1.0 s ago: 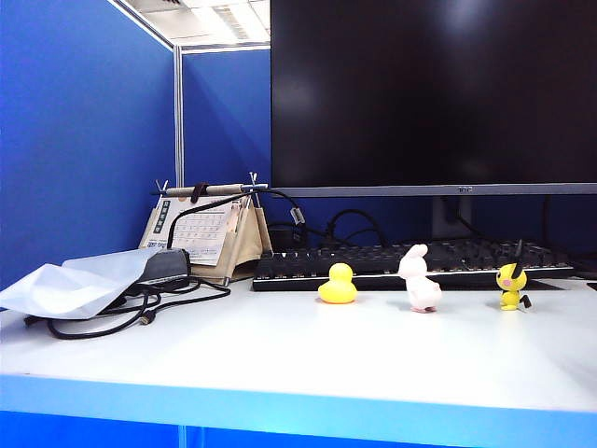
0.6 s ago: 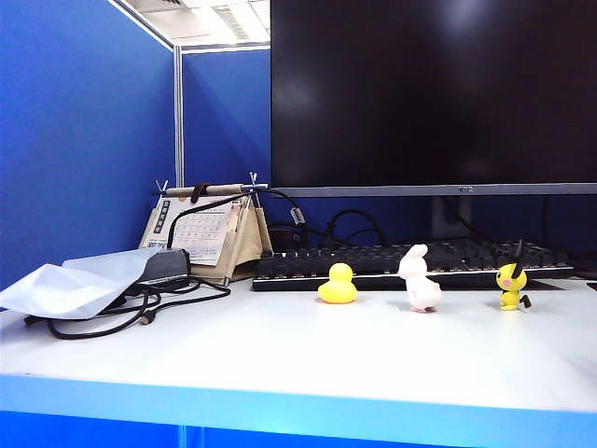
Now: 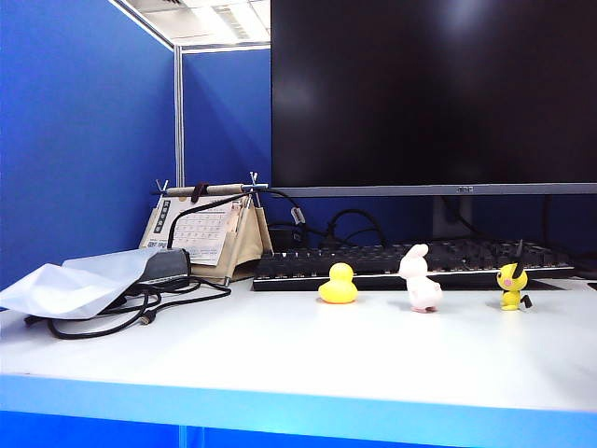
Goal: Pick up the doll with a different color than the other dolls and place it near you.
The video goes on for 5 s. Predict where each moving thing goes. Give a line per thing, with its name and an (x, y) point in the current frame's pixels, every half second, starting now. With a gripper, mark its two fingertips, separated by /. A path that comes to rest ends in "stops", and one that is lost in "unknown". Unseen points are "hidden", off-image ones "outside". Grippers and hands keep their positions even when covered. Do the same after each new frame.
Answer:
white rabbit doll: (420, 280) (420, 280) (420, 280) (422, 280) (422, 280) (421, 280) (421, 280) (413, 281) (411, 276) (429, 262) (430, 248)
robot's right gripper: outside (522, 164)/(566, 186) (389, 212)/(444, 232) (391, 287)/(447, 298) (402, 297)/(463, 310) (383, 293)/(441, 307) (382, 293)/(428, 306) (386, 299)/(410, 307) (383, 281)/(406, 291) (396, 273)/(421, 285) (402, 257)/(428, 270)

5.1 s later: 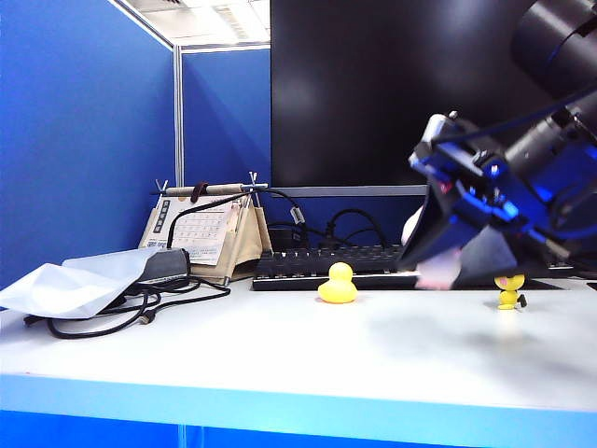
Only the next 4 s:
white rabbit doll: (430, 246) (456, 297) (460, 304) (452, 320) (438, 337) (430, 345) stops
robot's right gripper: (399, 263)/(425, 276) (423, 326)/(452, 338) (428, 329)/(457, 340) (424, 330)/(463, 345) (398, 267)/(437, 288) (423, 193)/(442, 201) (517, 185)/(538, 197) outside outside

